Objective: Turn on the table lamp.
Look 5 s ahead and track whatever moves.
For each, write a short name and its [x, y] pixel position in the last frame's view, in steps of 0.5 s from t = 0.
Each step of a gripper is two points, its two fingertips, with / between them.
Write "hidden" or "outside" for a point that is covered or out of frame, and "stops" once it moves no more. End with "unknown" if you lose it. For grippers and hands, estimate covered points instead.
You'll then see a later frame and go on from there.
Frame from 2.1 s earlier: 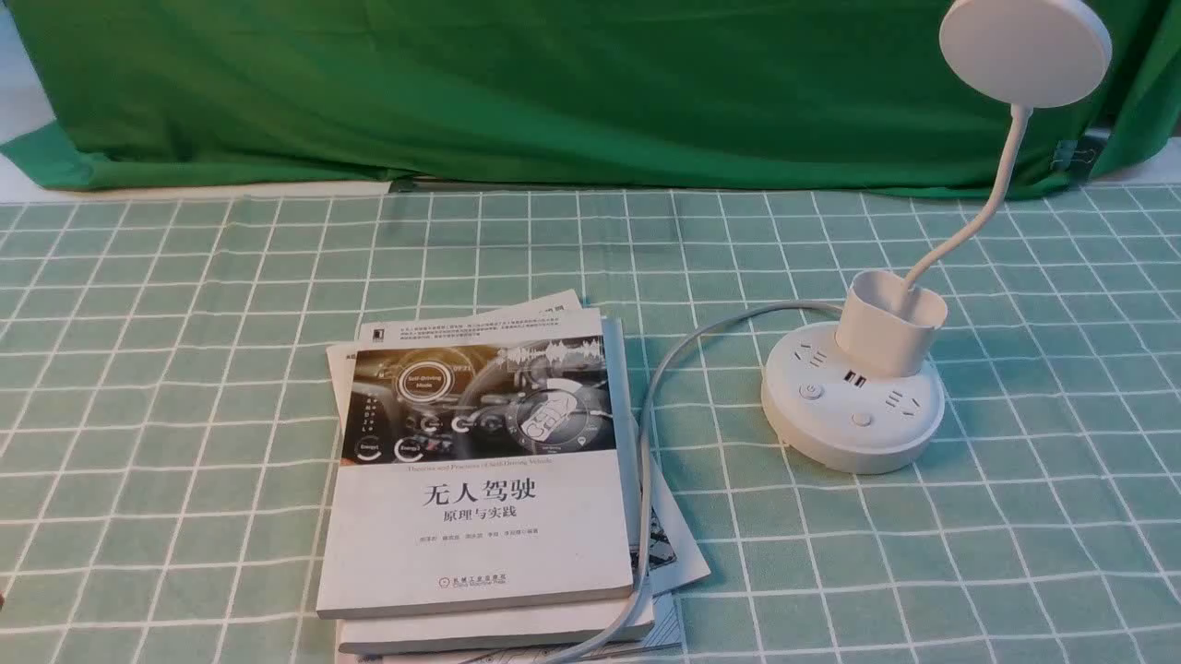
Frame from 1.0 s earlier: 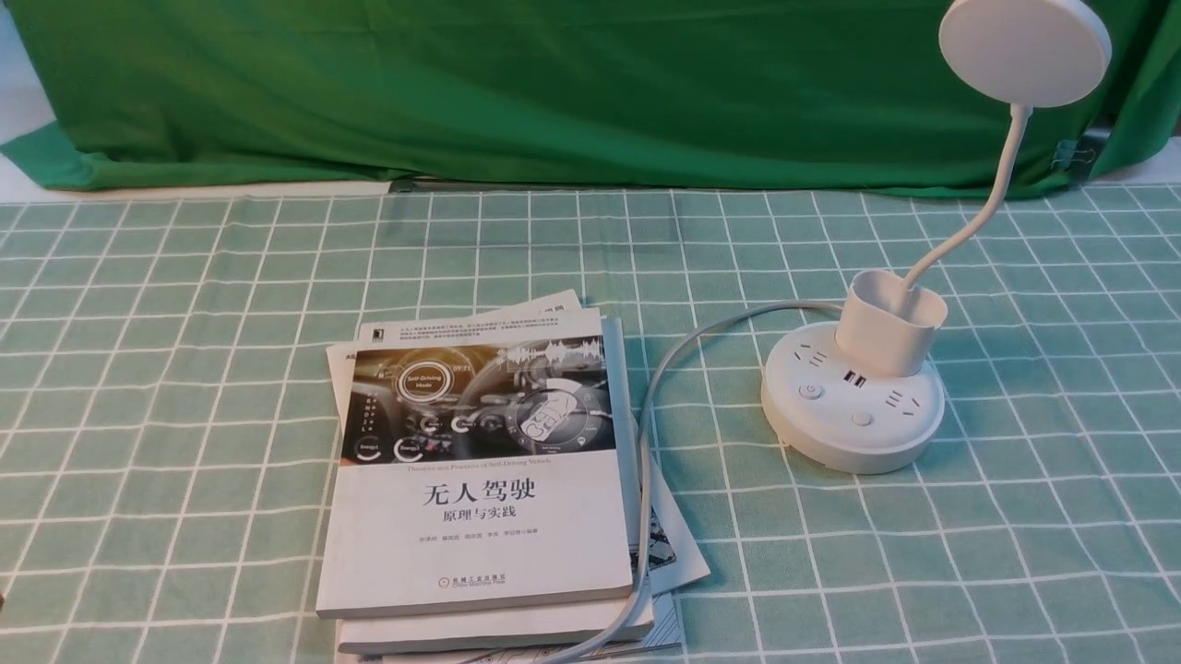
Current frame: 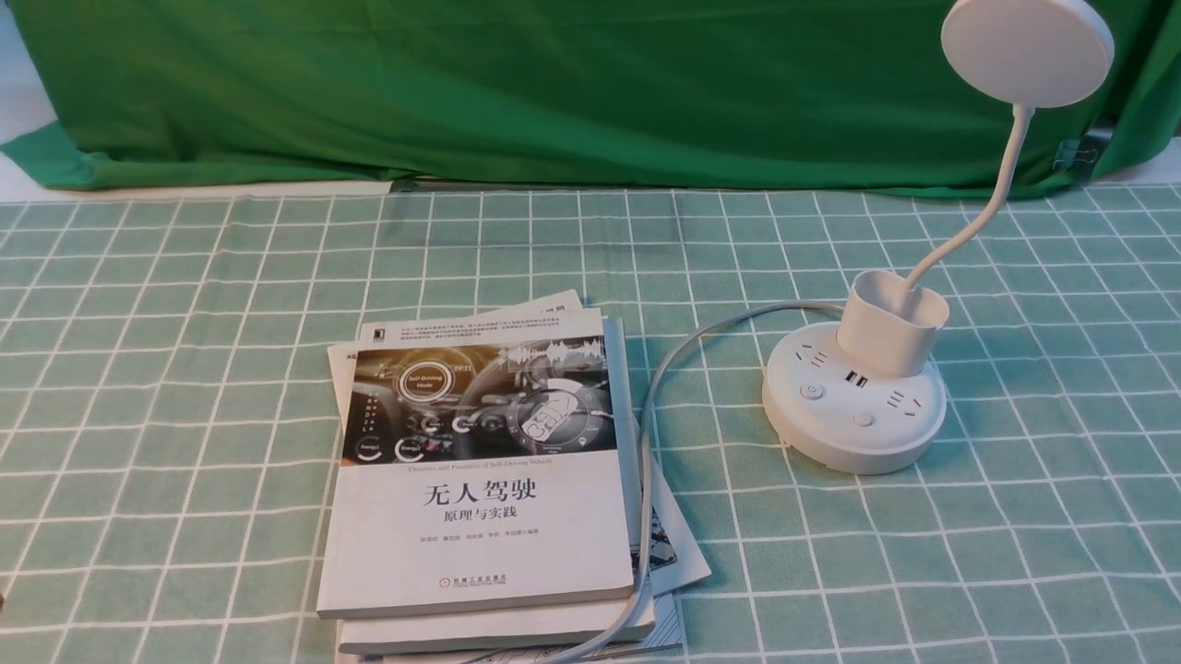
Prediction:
robot's right gripper: outside outside [933, 431]/[936, 428] [867, 416]/[872, 413] [846, 417]/[849, 415] [862, 395]/[866, 393] [857, 400]/[861, 398] [857, 401]/[861, 399] [859, 406]/[862, 404] [859, 414]/[863, 412] [867, 420]/[871, 418]

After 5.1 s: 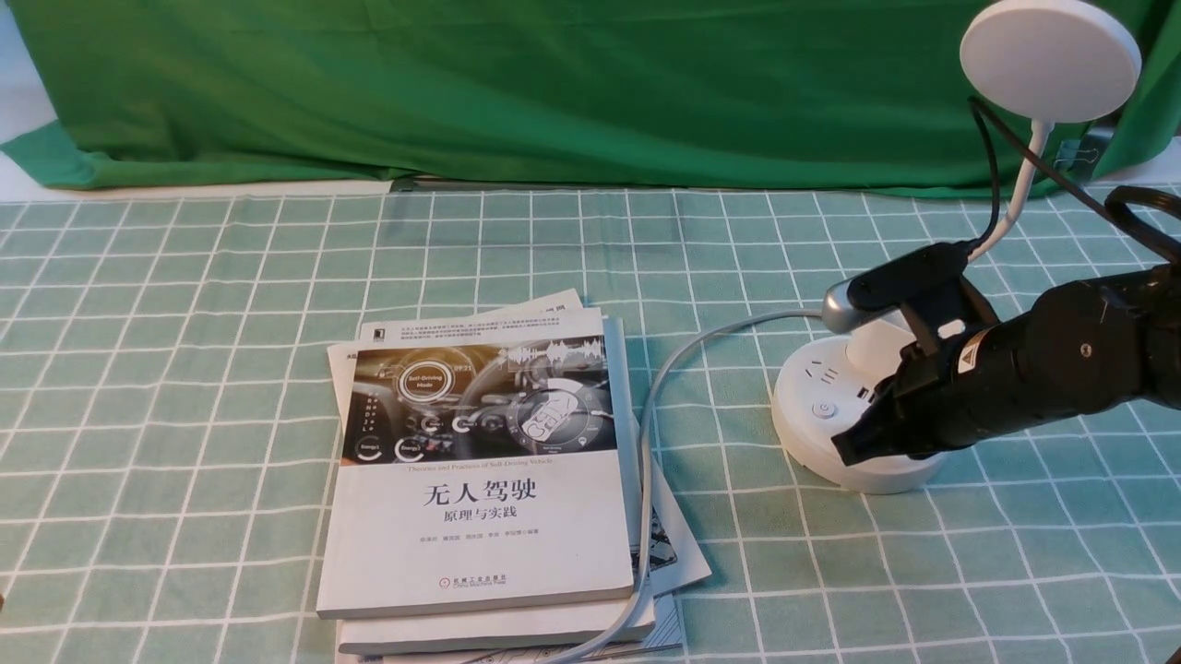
white table lamp: [930, 290] [930, 290] [930, 290] [930, 289] [929, 288] [929, 288] [939, 282] [958, 282] [971, 304] stops
robot's right gripper: [869, 425]/[872, 424] [880, 425]/[885, 423] [878, 423]/[882, 421] [874, 422]/[878, 420] [865, 425]/[869, 424] [832, 415]/[836, 413] [914, 359]/[919, 356] [903, 371]/[908, 367] [848, 431]/[853, 427] [922, 495]/[927, 491] [1179, 529]/outside

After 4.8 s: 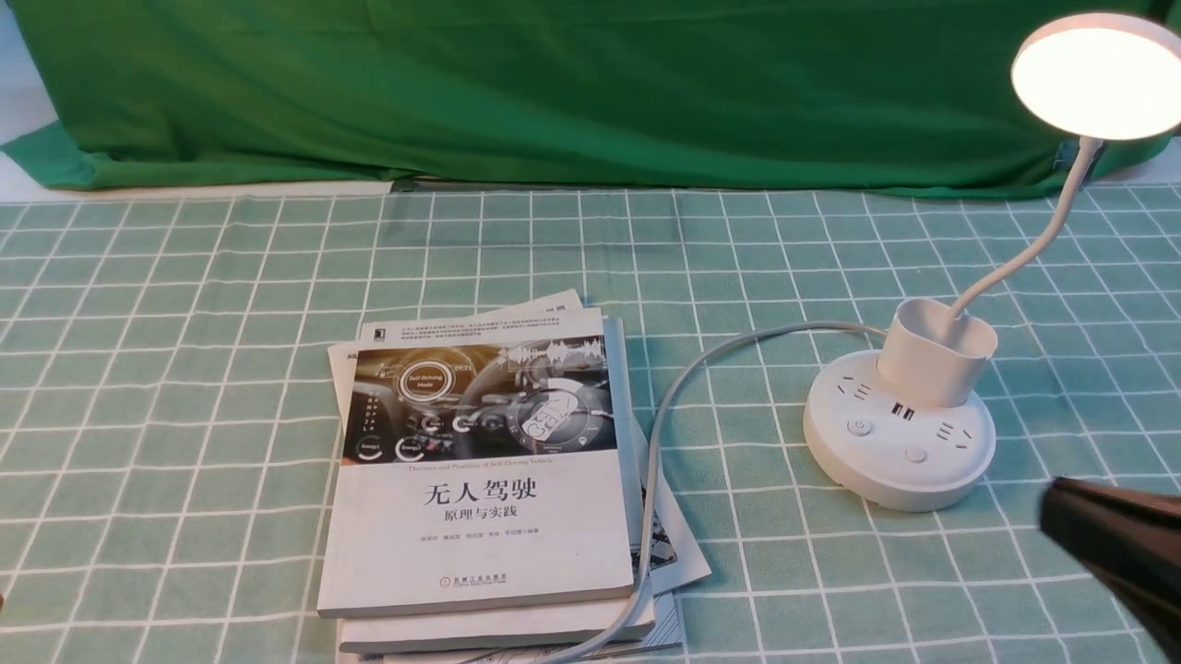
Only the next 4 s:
robot's right gripper: [1059, 507]/[1068, 499] outside outside outside outside stops

